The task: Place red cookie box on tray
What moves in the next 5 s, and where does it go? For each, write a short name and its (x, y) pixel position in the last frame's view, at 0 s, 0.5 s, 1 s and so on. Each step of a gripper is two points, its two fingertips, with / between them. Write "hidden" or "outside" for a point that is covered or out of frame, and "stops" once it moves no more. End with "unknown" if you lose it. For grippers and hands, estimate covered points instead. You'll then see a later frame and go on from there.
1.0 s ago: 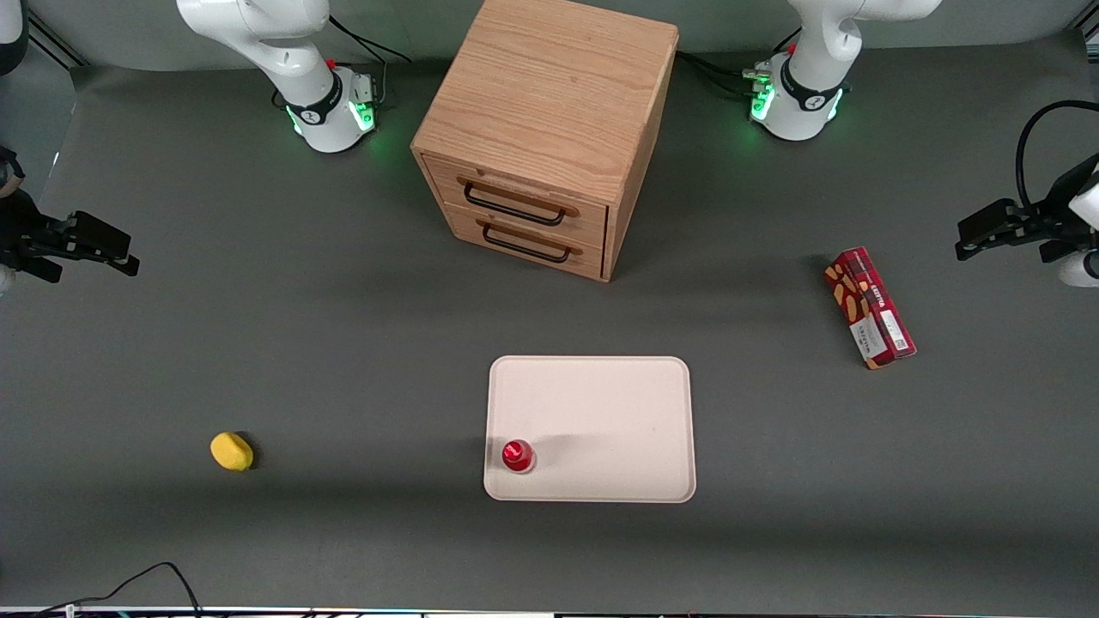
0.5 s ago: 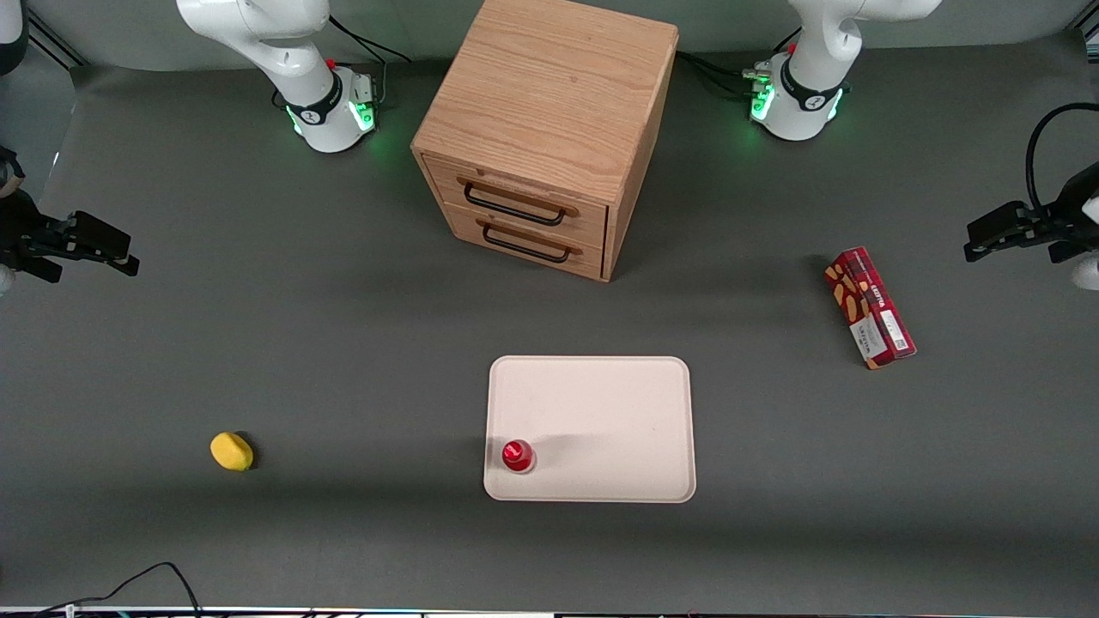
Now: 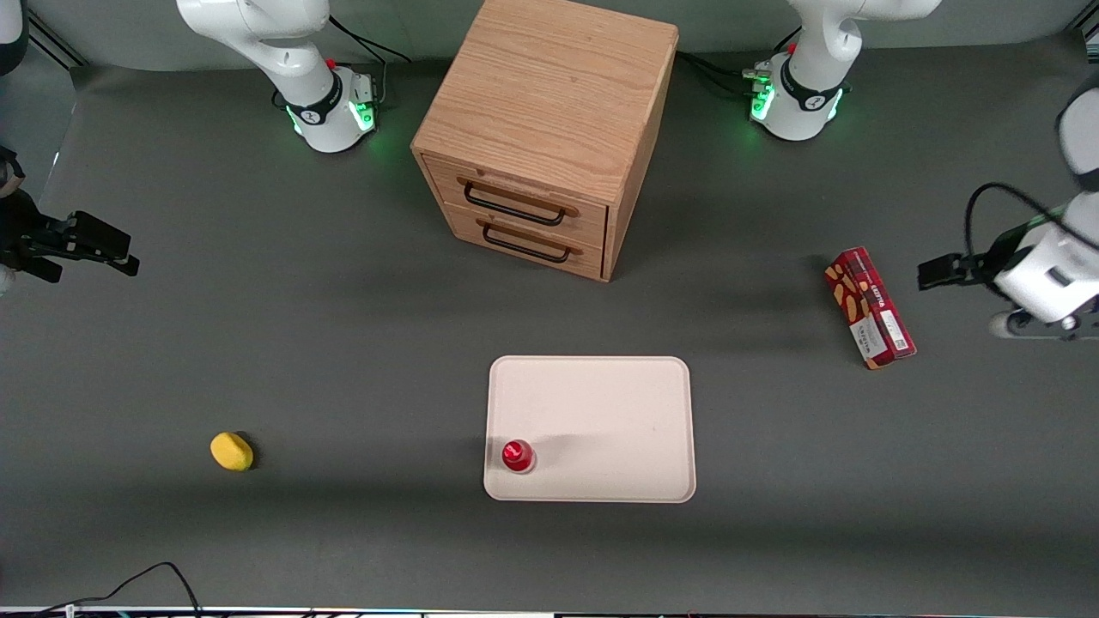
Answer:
red cookie box: (871, 307) (871, 307) (871, 307) (871, 307) (871, 306) (872, 302) (791, 305) (706, 346) (681, 370) (660, 393) (653, 410)
gripper: (925, 283)/(991, 282) (886, 309)/(940, 306) (869, 311)/(918, 307) (861, 311)/(907, 305) (863, 315)/(884, 312) (866, 309)/(882, 308) (784, 315)/(800, 312) (702, 354)/(715, 348) (674, 396)/(687, 390) (644, 408)/(657, 404) (647, 420)/(660, 416)

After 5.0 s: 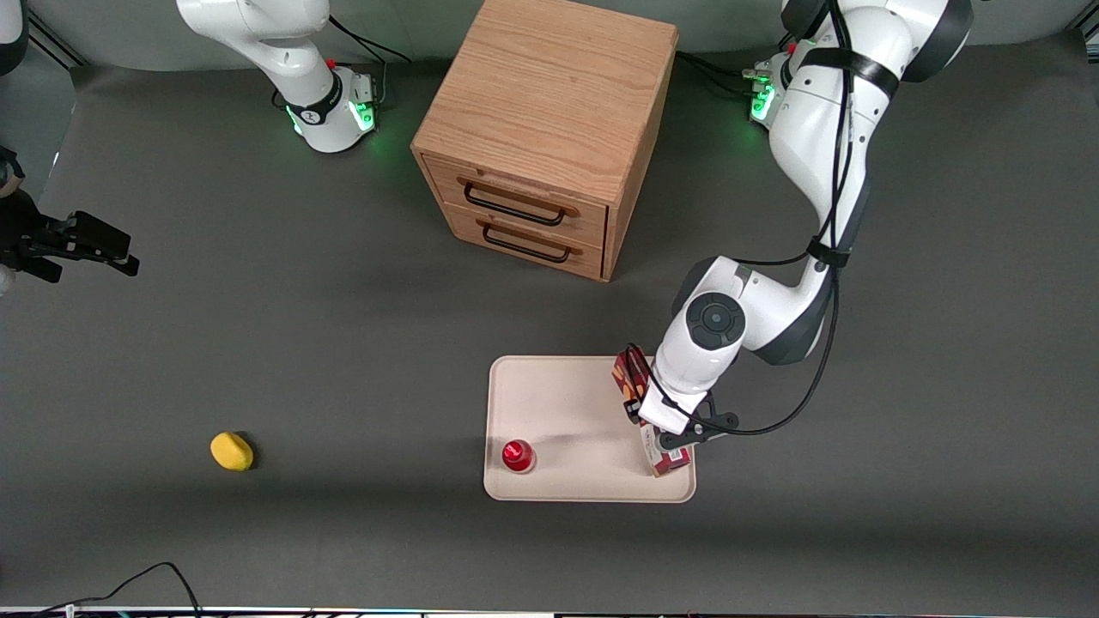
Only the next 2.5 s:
gripper: (647, 420)/(660, 416) (645, 424)/(662, 419) (633, 426)/(678, 412) (671, 394)/(721, 378) (775, 308)/(838, 297) (877, 226)/(945, 221)

